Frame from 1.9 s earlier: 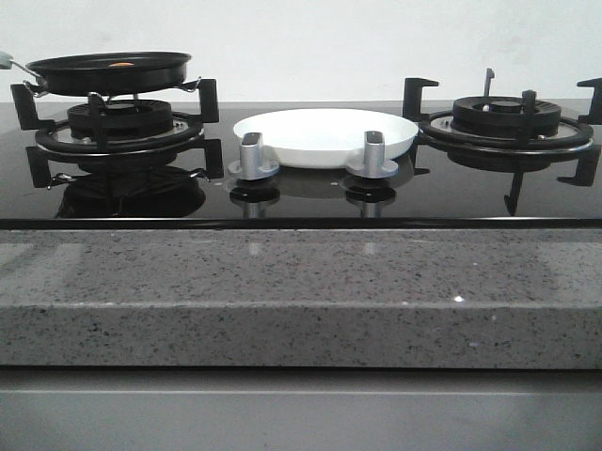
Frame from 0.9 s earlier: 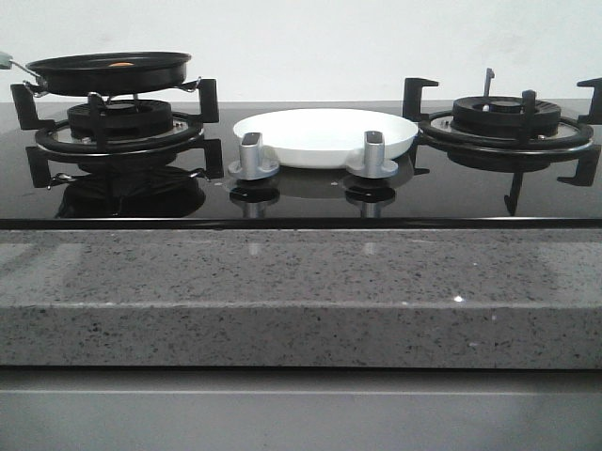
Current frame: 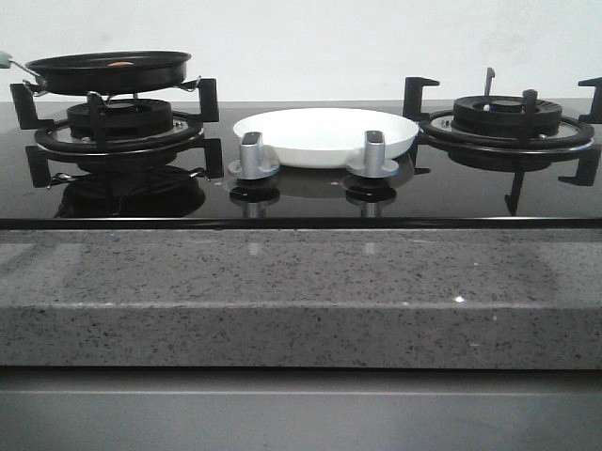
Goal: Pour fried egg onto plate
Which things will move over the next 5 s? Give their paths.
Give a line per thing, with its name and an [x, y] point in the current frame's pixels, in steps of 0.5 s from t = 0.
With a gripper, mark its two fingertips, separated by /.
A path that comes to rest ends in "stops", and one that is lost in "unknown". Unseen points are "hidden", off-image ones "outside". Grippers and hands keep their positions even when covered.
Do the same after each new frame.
white plate: [325, 137] [325, 137] [325, 137] [325, 137] [325, 137] [325, 137] [325, 137] [325, 137] [321, 137] [324, 118] [332, 96]
right gripper: outside outside outside outside outside [453, 54]/[494, 49] [408, 96]/[437, 98] [384, 127]/[410, 128] [386, 135]/[402, 135] [397, 113]/[405, 114] [407, 86]/[415, 87]

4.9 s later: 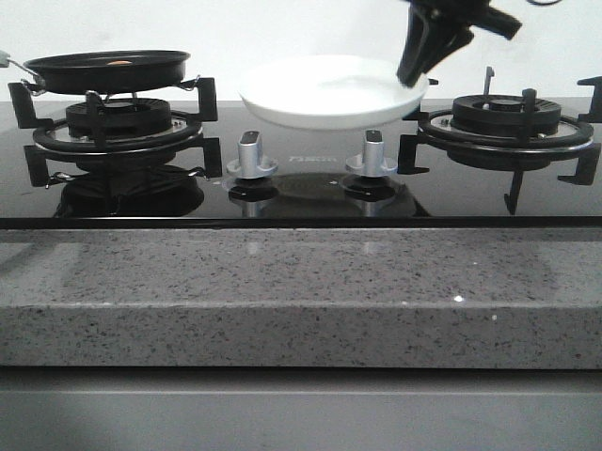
white plate: [333, 92] [329, 111] [325, 130] stops
black frying pan: [108, 73] [108, 73] [108, 73] [108, 73] [108, 73] [108, 73] [108, 73] [108, 73] [111, 66] [141, 33] [214, 7]
fried egg: [117, 70] [117, 70] [117, 70] [117, 70] [117, 70] [117, 70] [117, 70] [117, 70] [116, 66] [148, 32] [235, 6]
left gripper: outside outside outside outside outside outside [19, 31]/[0, 73] [22, 27]/[0, 71] [11, 36]/[2, 53] outside outside
right gripper: [405, 84]/[413, 85] [414, 96]/[423, 97] [422, 109]/[433, 110] stops

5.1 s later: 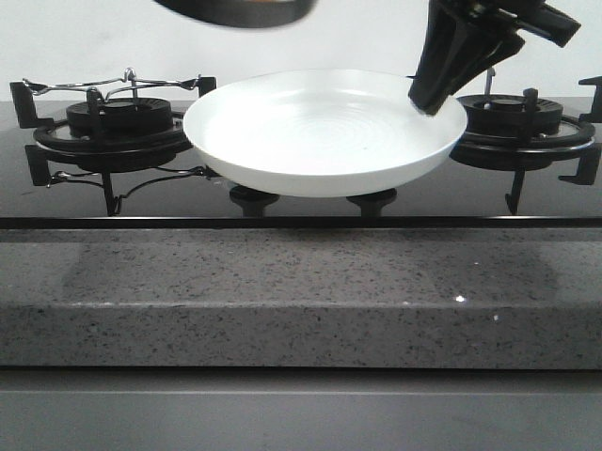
black frying pan: [229, 2] [244, 7] [260, 8] [262, 7] [268, 4] hidden hidden hidden [109, 68] stops
fried egg: [252, 1] [244, 6] [259, 11] [283, 15] [297, 93] [310, 142] stops
left gripper: outside outside outside outside outside outside outside outside [3, 34]/[0, 53] [2, 37]/[3, 59] [0, 41]/[5, 66]

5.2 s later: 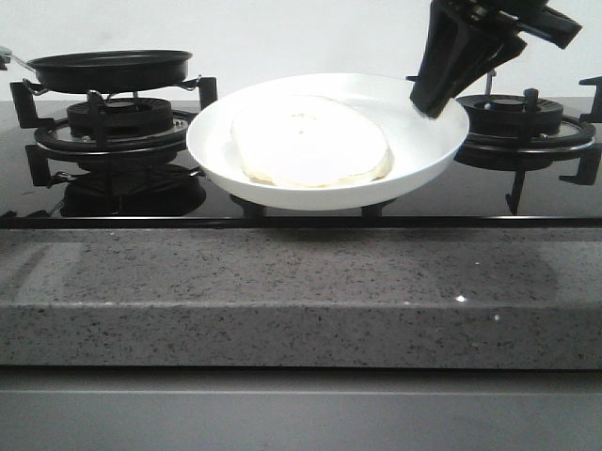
fried egg: [311, 142] [311, 142] [311, 142] [311, 142] [311, 142] [311, 142] [310, 140] [308, 135] stops
right gripper: [425, 115]/[435, 116] [425, 115]/[435, 116] [425, 115]/[435, 116] [425, 115]/[435, 116] [425, 115]/[435, 116] [425, 115]/[435, 116] [420, 117]/[430, 118] [410, 123]/[419, 124] [399, 129]/[408, 130] [413, 102]/[424, 103] outside

